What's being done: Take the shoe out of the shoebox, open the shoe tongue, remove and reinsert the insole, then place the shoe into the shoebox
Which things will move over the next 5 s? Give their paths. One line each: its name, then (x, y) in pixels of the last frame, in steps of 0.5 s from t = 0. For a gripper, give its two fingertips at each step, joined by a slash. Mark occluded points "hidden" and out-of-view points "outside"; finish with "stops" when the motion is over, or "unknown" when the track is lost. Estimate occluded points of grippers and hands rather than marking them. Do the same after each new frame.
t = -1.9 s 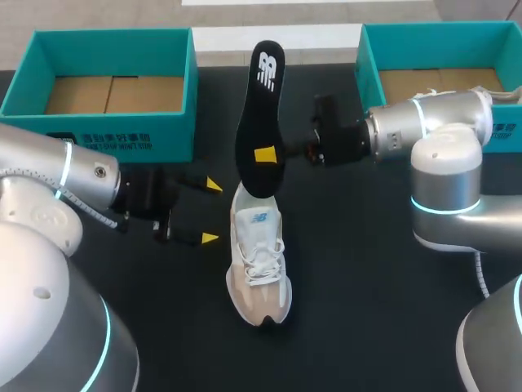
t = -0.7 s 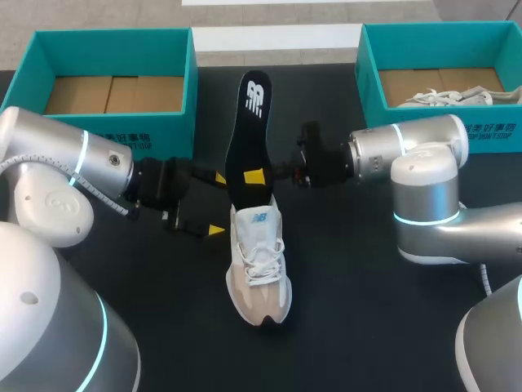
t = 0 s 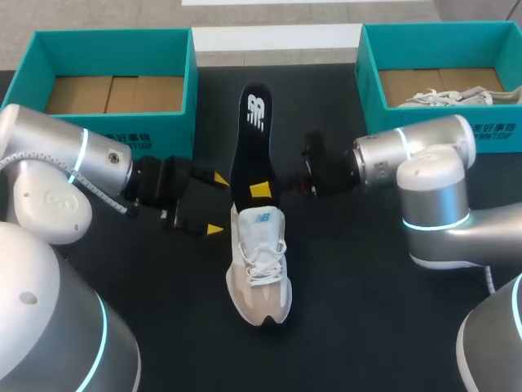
black insole: (254, 158) (254, 172) (254, 177) (255, 181) (256, 189) (257, 203) (256, 207) (257, 217) (256, 235) (257, 235) (259, 253)
robot's right gripper: (251, 195)/(251, 194) (250, 208)/(250, 208) (251, 221)/(251, 220) (247, 210)/(249, 204) (248, 205)/(248, 204) (249, 229)/(249, 228) (247, 214)/(248, 210) (253, 217)/(253, 217) (249, 237)/(249, 236) (248, 213)/(248, 212) (250, 237)/(250, 237)

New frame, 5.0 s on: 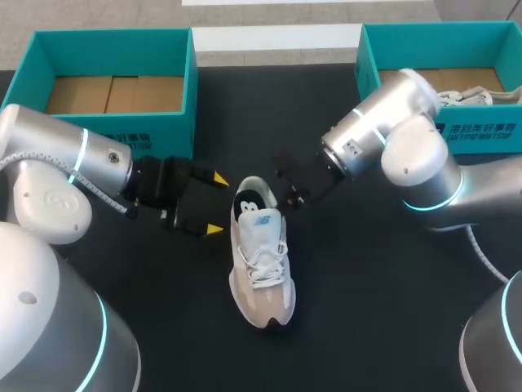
robot's left gripper: (225, 192)/(221, 231) (225, 192)/(221, 231) (225, 192)/(221, 231) (225, 192)/(221, 231) (225, 192)/(221, 231) (225, 192)/(221, 231) (225, 192)/(221, 231) (225, 192)/(221, 231) (225, 192)/(221, 231) (225, 192)/(221, 231) (202, 178)/(198, 220)
robot's right gripper: (250, 237)/(250, 237) (250, 232)/(252, 228) (249, 223)/(251, 221) (253, 225)/(253, 225) (256, 235)/(257, 235) (246, 224)/(251, 224) (237, 205)/(243, 203) (239, 166)/(249, 159) (278, 157)/(280, 157) (280, 150)/(280, 150) (266, 173)/(266, 173)

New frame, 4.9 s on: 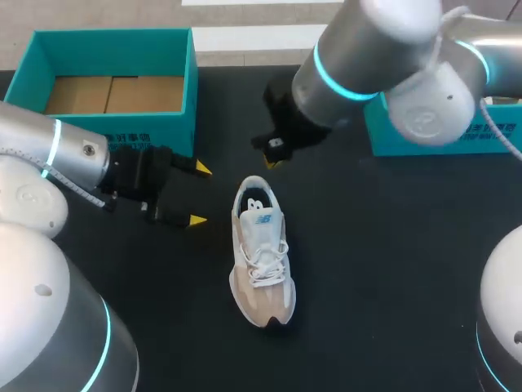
robot's left gripper: (209, 181)/(206, 222) (182, 170)/(180, 212) stops
robot's right gripper: (268, 166)/(268, 166) (266, 194)/(266, 194) (256, 199)/(256, 199) (257, 221)/(257, 221) (259, 229)/(259, 229) (260, 208)/(260, 208) (257, 223)/(257, 223) (259, 222)/(259, 222) (257, 235)/(267, 235) (236, 235)/(276, 230) (233, 228)/(276, 223)

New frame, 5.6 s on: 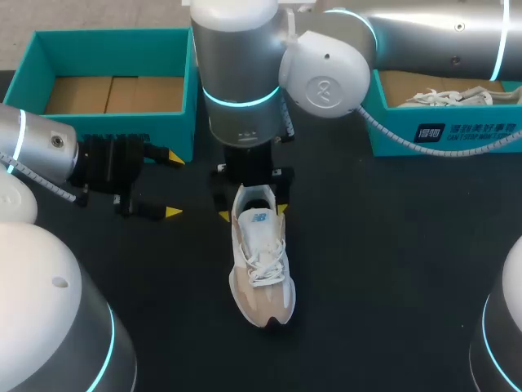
black insole: (262, 258) (262, 258) (262, 258) (262, 258) (262, 258) (262, 258) (262, 258) (263, 255) (265, 245) (268, 218) hidden
white and beige sneaker: (262, 253) (262, 253) (262, 253) (262, 253) (262, 253) (262, 253) (262, 253) (263, 250) (265, 239) (270, 208) (280, 193)
robot's right gripper: (230, 221)/(275, 216) (253, 230)/(264, 228) (252, 223)/(263, 221) (246, 204)/(268, 190) (232, 212)/(257, 176) (253, 203)/(257, 163) (256, 211)/(252, 175) (258, 200)/(257, 186) (259, 183)/(259, 178) (261, 144)/(261, 138) (265, 129)/(265, 123)

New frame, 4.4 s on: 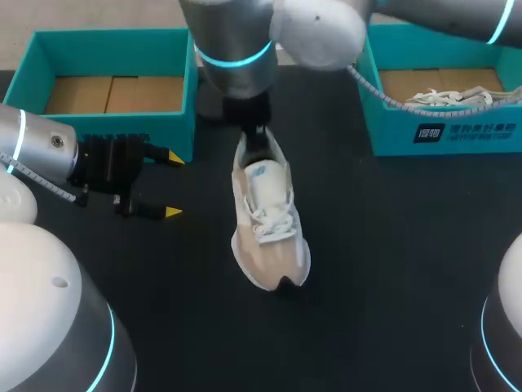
white and beige sneaker: (268, 211) (278, 196) (288, 182) (298, 167) (336, 135) (373, 109) (414, 83) (427, 68) (454, 54) (496, 40) (509, 28)
robot's right gripper: (261, 150)/(261, 144) (265, 129)/(265, 123) (265, 130)/(265, 123) (284, 111)/(283, 105) (329, 74)/(328, 69) (331, 72)/(330, 66) (399, 36)/(398, 31) (420, 20)/(419, 15) (433, 13)/(433, 8) (484, 6)/(482, 1) outside

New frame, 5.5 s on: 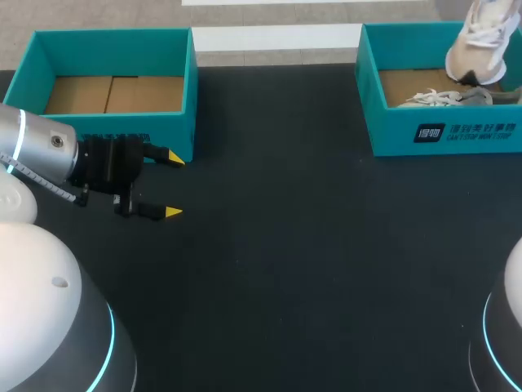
white and beige sneaker: (492, 26) (477, 29) (462, 19) (459, 27) (455, 35) (451, 42) (448, 53) (447, 65) (445, 71) stops
robot's right gripper: outside outside outside outside (520, 27)/outside (516, 35)/outside (509, 48)/(514, 47) (508, 60)/(513, 59) (503, 72)/(508, 72) (499, 72)/(510, 71) (485, 59)/(519, 56)

